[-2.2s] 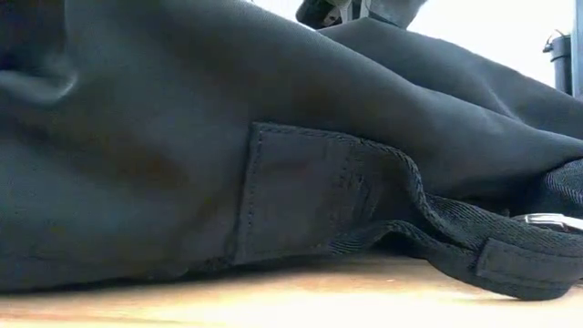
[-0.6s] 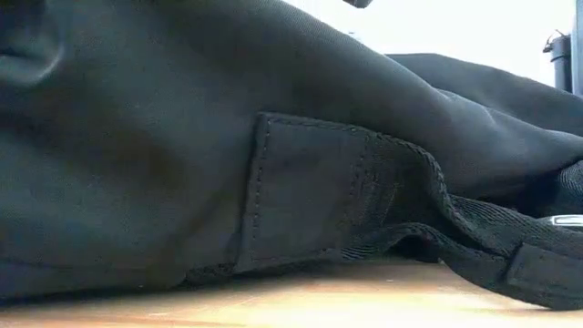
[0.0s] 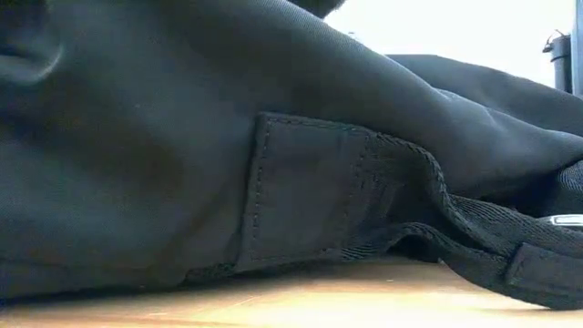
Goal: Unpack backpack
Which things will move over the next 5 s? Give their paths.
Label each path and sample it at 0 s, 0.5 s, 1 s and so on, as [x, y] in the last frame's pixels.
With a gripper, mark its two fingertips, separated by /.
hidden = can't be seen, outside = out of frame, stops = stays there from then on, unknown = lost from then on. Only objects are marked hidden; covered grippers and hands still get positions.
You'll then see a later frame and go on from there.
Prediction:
right gripper: [264, 55]/[301, 55] [264, 100]/[301, 100] [266, 126]/[307, 126] [278, 140]/[315, 140] [291, 145]/[321, 145] [291, 143]/[317, 143] [291, 142]/[312, 142] outside outside outside [403, 2]/[410, 2]

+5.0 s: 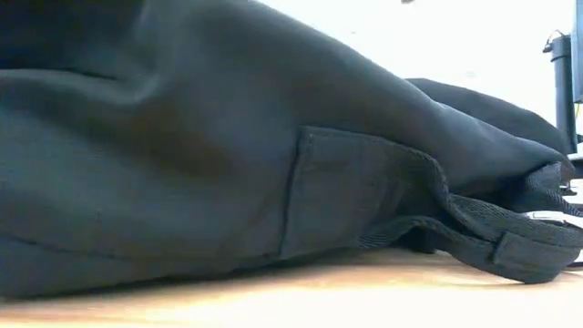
black backpack: [253, 153] [237, 153] [238, 154] [240, 154] [241, 155] [241, 155] [241, 155] [241, 155] [246, 153] stops
right gripper: [403, 2]/[410, 2] [388, 9]/[410, 53] [398, 35]/[418, 69] [409, 61]/[425, 84] [419, 87]/[433, 100] [383, 77]/[405, 91] [332, 82]/[355, 87] [305, 82]/[332, 87] [325, 92]/[353, 97] [343, 102]/[370, 107] [350, 111]/[377, 116]

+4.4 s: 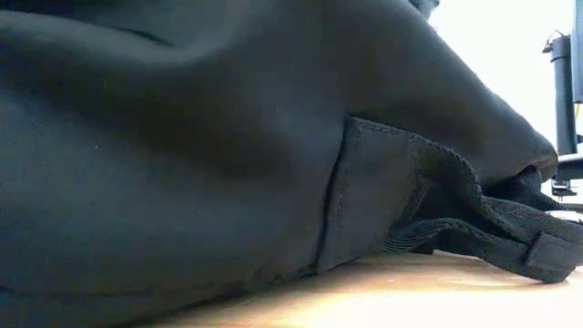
black backpack: [251, 151] [251, 151] [251, 151] [251, 151] [248, 152] [239, 152] [232, 151] [232, 150] [230, 146] stops
left gripper: outside outside outside outside outside outside [159, 120]/[173, 120] [159, 113]/[173, 113] [137, 82]/[150, 82] outside outside
right gripper: [342, 100]/[369, 105] [348, 109]/[376, 114] [355, 118]/[383, 123] [367, 127]/[391, 129] [379, 132]/[400, 132] [385, 130]/[403, 131] [378, 126]/[394, 128] [367, 121]/[382, 123] [346, 96]/[363, 100] [303, 93]/[324, 97] [267, 106]/[291, 108]

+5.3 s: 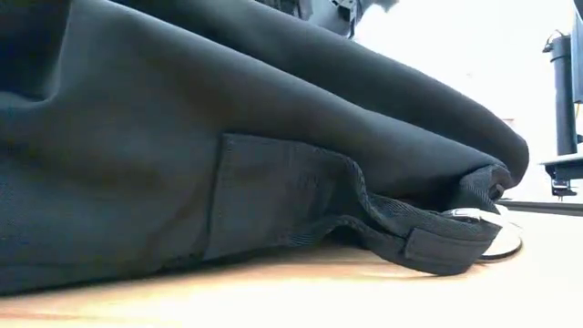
black backpack: [230, 148] [228, 148] [228, 150] [232, 150] [239, 149] [237, 152] [235, 153] [235, 153] [222, 151] [205, 148] [221, 144]
right gripper: [251, 128]/[278, 128] [243, 147]/[278, 147] [239, 153]/[278, 153] [241, 153]/[282, 153] [246, 150]/[287, 150] [250, 161]/[291, 161] [251, 164]/[288, 164] [251, 160]/[276, 160] [257, 155]/[275, 155] [264, 150]/[278, 150] [283, 96]/[296, 96]

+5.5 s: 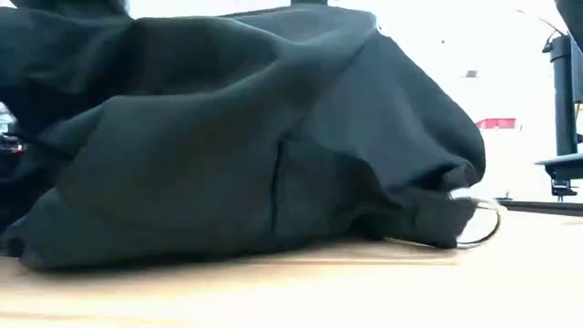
black backpack: [237, 140] [222, 151] [202, 157] stops
smartphone: hidden [333, 55] [354, 71] [371, 91] [384, 107] hidden hidden hidden hidden hidden hidden
left gripper: [105, 55]/[118, 55] [129, 92]/[146, 87] [118, 114]/[137, 109] outside outside outside outside outside outside outside outside
right gripper: [302, 41]/[314, 41] [316, 45]/[326, 43] [336, 61]/[345, 57] [356, 83]/[365, 80] [375, 107]/[384, 105] [391, 136]/[401, 136] [409, 162]/[418, 162] [426, 180]/[435, 180] [434, 190]/[444, 190] [437, 195]/[450, 195] [430, 195]/[460, 197]

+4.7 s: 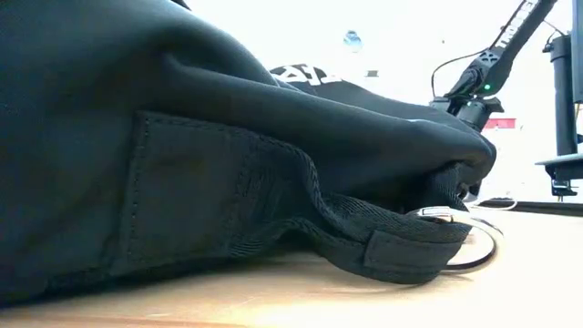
black backpack: [200, 158] [200, 158] [200, 158] [200, 158] [200, 158] [200, 159] [209, 161] [254, 168] [271, 171] stops
right gripper: [435, 195]/[452, 195] [426, 195]/[465, 198] [419, 173]/[455, 178] [396, 123]/[428, 132] [351, 121]/[384, 130] [305, 120]/[340, 129] [274, 118]/[311, 128] [303, 118]/[339, 128] [332, 105]/[364, 114] [319, 100]/[351, 109] [319, 103]/[351, 113]

